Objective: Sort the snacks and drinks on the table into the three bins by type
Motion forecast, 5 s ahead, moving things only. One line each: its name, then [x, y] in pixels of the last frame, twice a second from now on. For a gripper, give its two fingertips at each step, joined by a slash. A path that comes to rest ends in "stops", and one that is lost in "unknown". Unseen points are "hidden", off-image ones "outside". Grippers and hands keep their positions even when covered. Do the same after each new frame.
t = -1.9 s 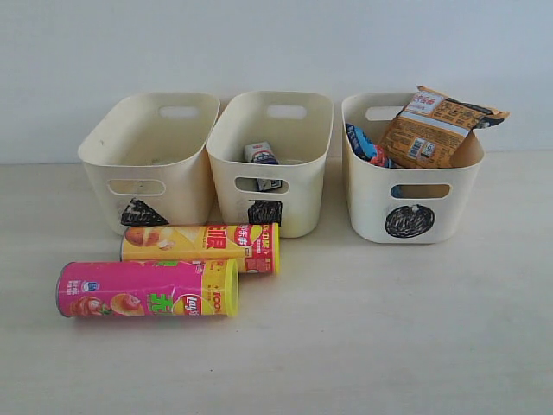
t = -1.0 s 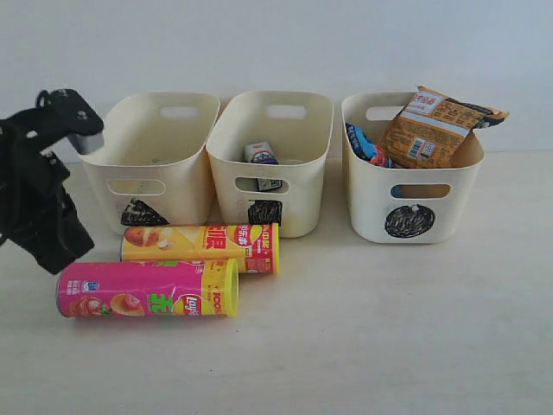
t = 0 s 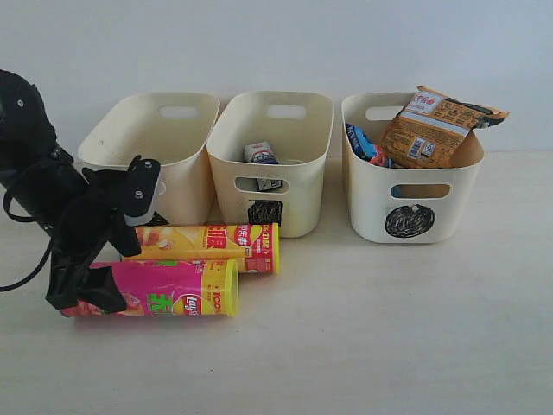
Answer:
pink chips can: [148, 288] [152, 304] [161, 318] [160, 319] [158, 297] [144, 255] [149, 54] [139, 54] [150, 97] [158, 149] [159, 170]
yellow chips can: [200, 249] [200, 242] [200, 252] [197, 265] [196, 271] [198, 261] [200, 251] [199, 251] [198, 257] stops
robot's left gripper: [134, 259]/[120, 311] [151, 280]/[137, 331] [172, 309]/[157, 359] [176, 314]/[164, 360] [173, 292]/[165, 339] [161, 252]/[157, 301] [144, 39]/[186, 68] [128, 51]/[170, 62] [142, 88]/[180, 97] [124, 94]/[177, 105] [124, 79]/[126, 80]

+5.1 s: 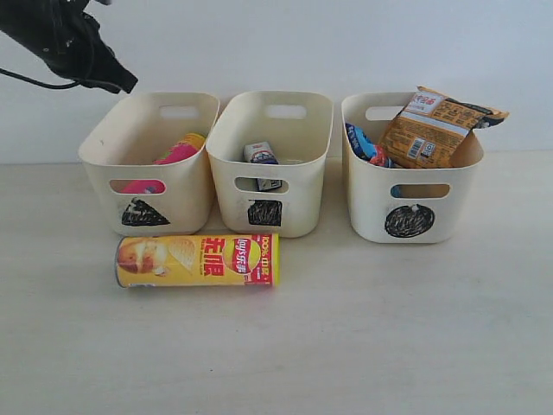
yellow chips can: [197, 260] [197, 260] [197, 260] [197, 260] [197, 260] [195, 263] [189, 243] [175, 171] [154, 82] [159, 88] [163, 117]
robot's left gripper: [120, 85]/[122, 86] [166, 163]/[167, 165] [182, 221]/[182, 230] [191, 225]/[183, 286] [195, 230]/[193, 291] [198, 251]/[199, 291] [188, 252]/[184, 292] [179, 140]/[202, 176] [131, 70]/[172, 77] [147, 94]/[184, 103] [140, 104]/[188, 117]

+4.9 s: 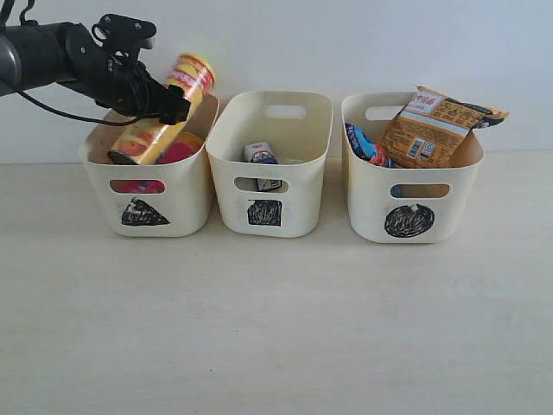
yellow chips can: [162, 115] [171, 124] [178, 140] [183, 153] stops
robot's left gripper: [142, 102]/[186, 114] [128, 85]/[177, 102] [98, 104]/[100, 105] [45, 119]/[48, 121] outside outside outside outside outside outside outside

